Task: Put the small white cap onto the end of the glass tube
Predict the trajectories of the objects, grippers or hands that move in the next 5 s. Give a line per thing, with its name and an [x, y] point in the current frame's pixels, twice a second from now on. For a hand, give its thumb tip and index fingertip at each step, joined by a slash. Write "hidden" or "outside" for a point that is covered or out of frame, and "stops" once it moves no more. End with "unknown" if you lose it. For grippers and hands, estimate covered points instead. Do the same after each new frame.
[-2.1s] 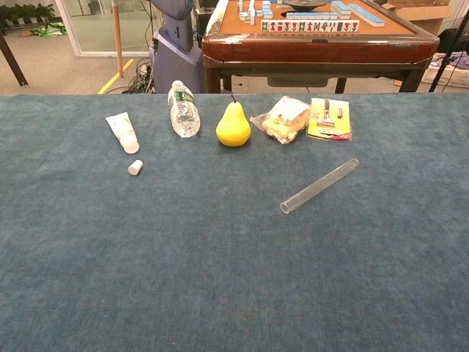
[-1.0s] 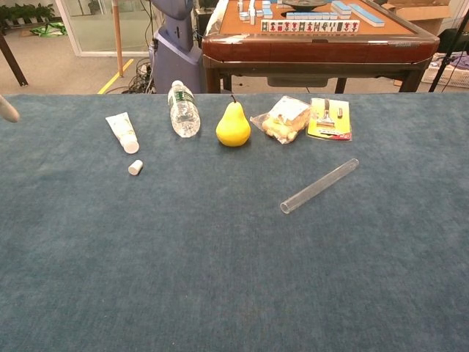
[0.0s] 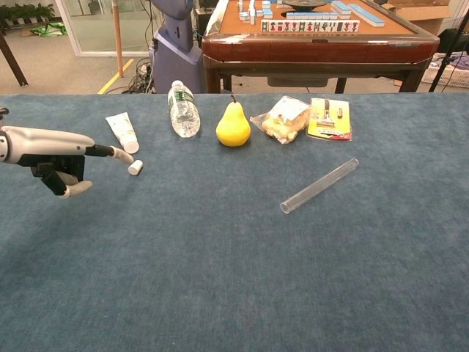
small white cap: [136, 167] [136, 167] [136, 166] [135, 163] [135, 158] [137, 153] stops
white toothpaste tube: [123, 132] [123, 132] [123, 132] [123, 132] [123, 132] [123, 132] [123, 132] [124, 132] [123, 132] [118, 131] [108, 131]
left robot hand: [91, 183]/[132, 161] [101, 193]/[139, 172] [103, 190]/[138, 173] [104, 180]/[136, 167] [106, 169]/[137, 157] [109, 159]/[141, 143] [112, 147]/[142, 132] [121, 153]/[150, 127] [120, 157]/[147, 131] [103, 160]/[126, 140] [89, 151]/[107, 133]

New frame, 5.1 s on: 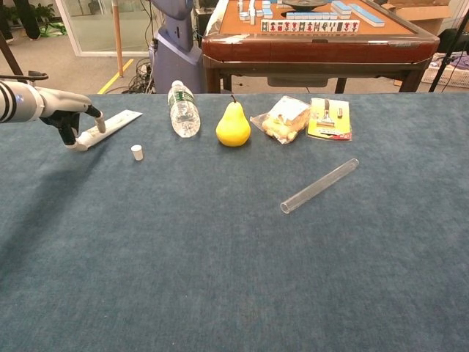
small white cap: [137, 153] [137, 153] [137, 153] [137, 153] [137, 153] [137, 153] [137, 150] [126, 143] [99, 136] [72, 134] [70, 138]
left robot hand: [86, 148]/[103, 131] [118, 155]/[130, 142] [126, 153]/[136, 140] [133, 158]/[139, 146] [136, 156]/[140, 146] [137, 155]/[139, 146] [137, 152]/[139, 144] [125, 144]/[128, 137] [97, 137]/[102, 128] [70, 136]/[77, 129] [69, 139]/[74, 132]
right robot hand: outside outside outside outside outside outside outside outside [431, 149]/[404, 118] [363, 168]/[343, 147] [337, 186]/[320, 168]

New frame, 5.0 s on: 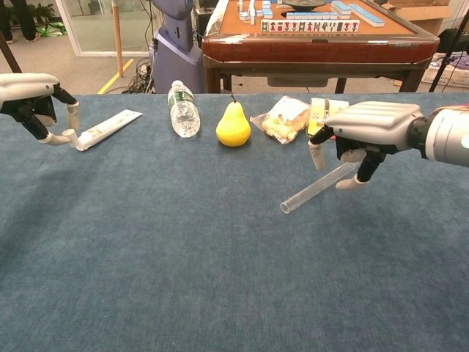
small white cap: [70, 138] [69, 141] [66, 143] [65, 144] [66, 138] [79, 103] [100, 55] [115, 38] [135, 39] [145, 37] [147, 46]
clear glass test tube: [320, 186] [320, 186] [320, 186] [320, 187] [316, 178] [291, 150] [252, 118] [226, 100] [208, 100] [192, 101] [185, 102]
left robot hand: [69, 139]/[74, 132] [67, 143]/[73, 135] [63, 145]/[69, 137] [62, 146]/[68, 137] [64, 139]/[69, 130] [76, 104]/[81, 94] [96, 56]/[101, 44] [111, 39]/[115, 27] [132, 41]/[136, 29] [141, 40]/[146, 28] [145, 49]/[148, 36]
right robot hand: [337, 186]/[320, 168] [324, 195]/[310, 180] [320, 198]/[307, 185] [319, 196]/[309, 185] [312, 187]/[305, 176] [286, 156]/[281, 144] [250, 122]/[248, 111] [223, 103]/[224, 93] [204, 101]/[207, 91] [186, 100]/[190, 91] [178, 101]/[182, 92]

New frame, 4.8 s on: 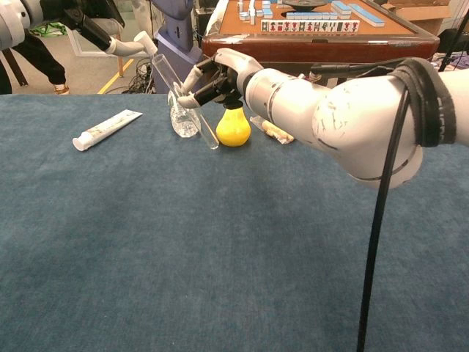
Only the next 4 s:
small white cap: [146, 44] [150, 50] [155, 57] [155, 62] [168, 75] [213, 141] [210, 173] [194, 203] [193, 202]
clear glass test tube: [185, 102] [183, 103] [182, 105] [183, 109] [208, 110] [262, 149] [262, 173] [245, 186] [244, 185]
left robot hand: [143, 46]/[147, 34] [147, 53]/[151, 40] [152, 60]/[156, 47] [153, 66]/[158, 54] [127, 60]/[149, 8] [92, 77]/[116, 24] [79, 93]/[104, 41] [75, 98]/[100, 48] [35, 107]/[59, 56]
right robot hand: [179, 100]/[183, 92] [177, 101]/[181, 92] [175, 102]/[179, 92] [175, 103]/[178, 93] [199, 108]/[200, 98] [249, 151]/[247, 141] [247, 177]/[245, 167] [233, 194]/[227, 179] [269, 160]/[254, 122]

